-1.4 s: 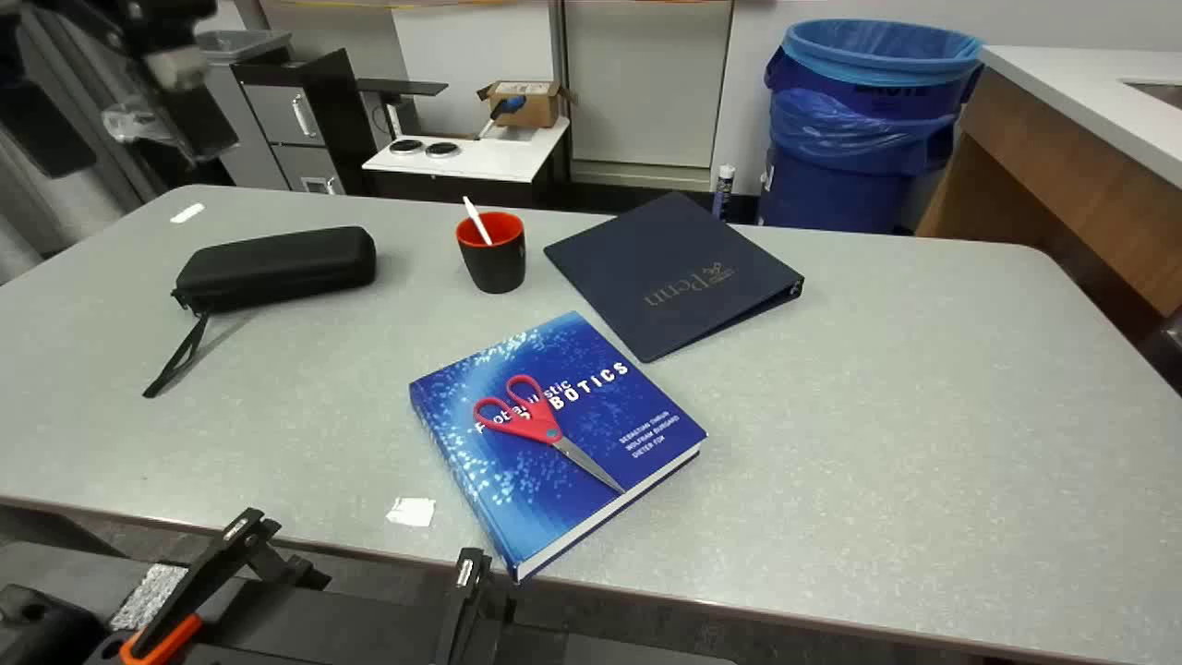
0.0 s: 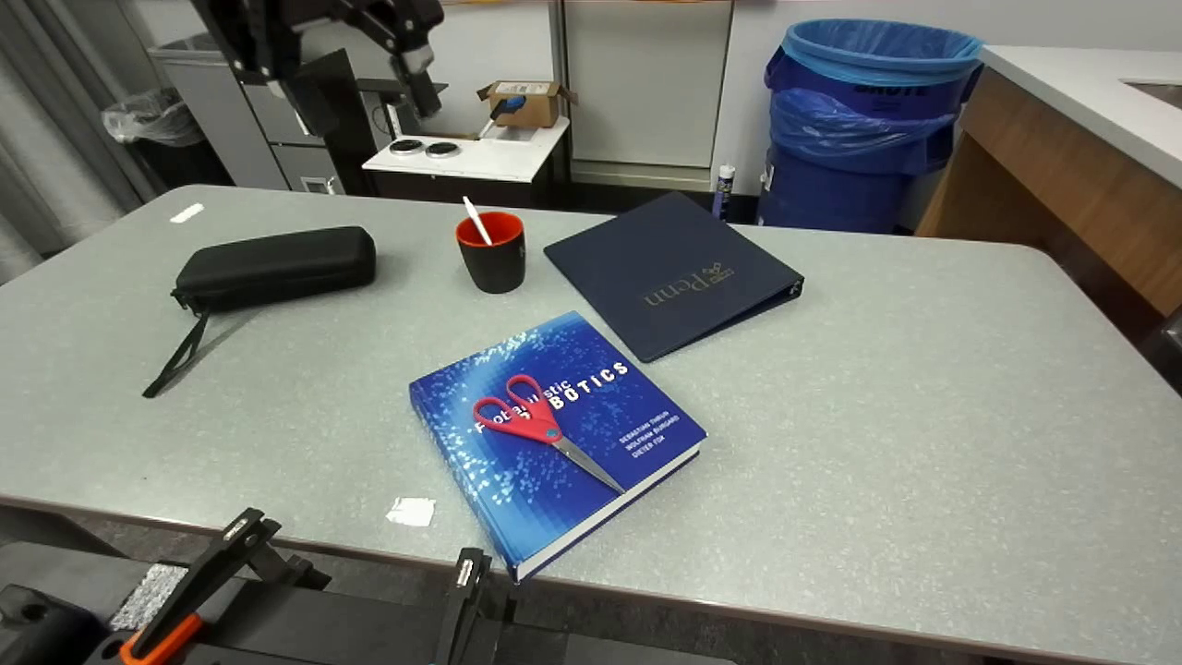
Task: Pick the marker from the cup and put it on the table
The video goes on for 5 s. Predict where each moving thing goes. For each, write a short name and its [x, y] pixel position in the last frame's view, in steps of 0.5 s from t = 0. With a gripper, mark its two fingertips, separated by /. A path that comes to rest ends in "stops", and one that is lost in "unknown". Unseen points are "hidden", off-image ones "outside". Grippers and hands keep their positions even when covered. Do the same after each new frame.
white marker: [486, 238] [486, 238] [486, 238] [486, 238] [486, 238] [486, 238] [486, 238] [485, 238] [484, 231] [473, 208] [420, 195]
gripper: [427, 111]/[328, 128] [448, 112]/[358, 124] [448, 127]/[366, 136] [486, 151]/[418, 159] [488, 158]/[422, 167] [489, 189]/[429, 196] [496, 195]/[441, 202] [486, 202]/[457, 205] [478, 198]/[475, 199] [485, 168]/[484, 168] [407, 136]/[406, 136]

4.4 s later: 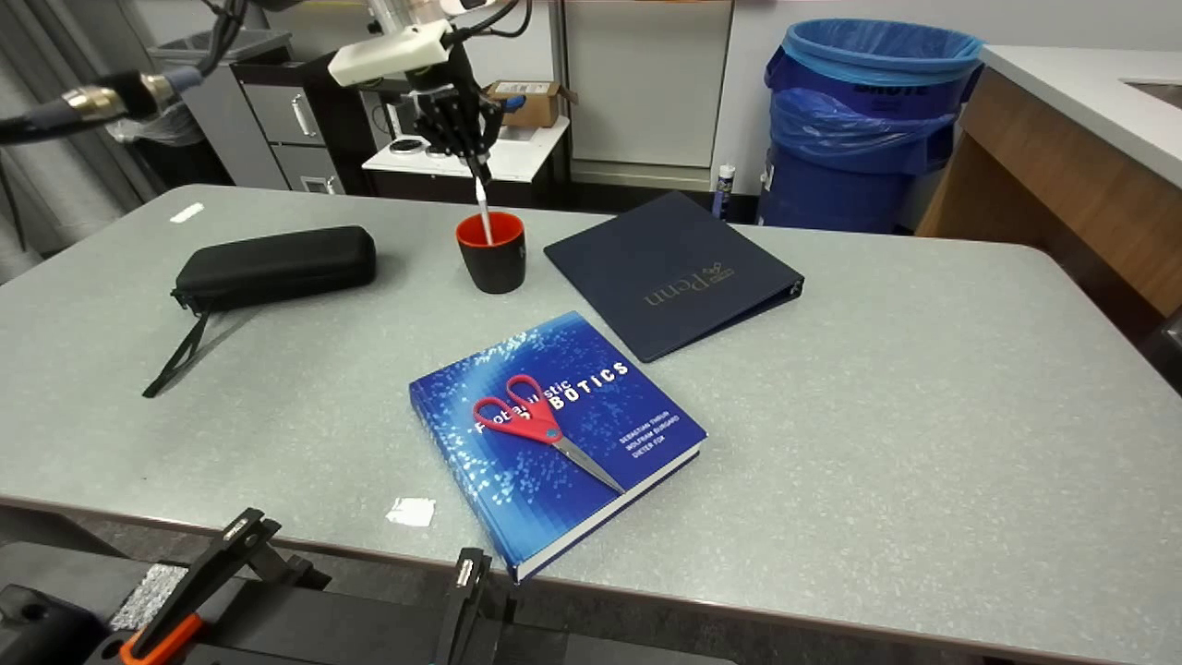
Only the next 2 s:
white marker: [484, 216] [429, 182] [393, 248] [418, 318] [426, 321]
gripper: [486, 182]/[485, 182] [428, 131]/[427, 131] [394, 210]/[393, 210] [429, 279]/[428, 279] [450, 254]/[419, 256]

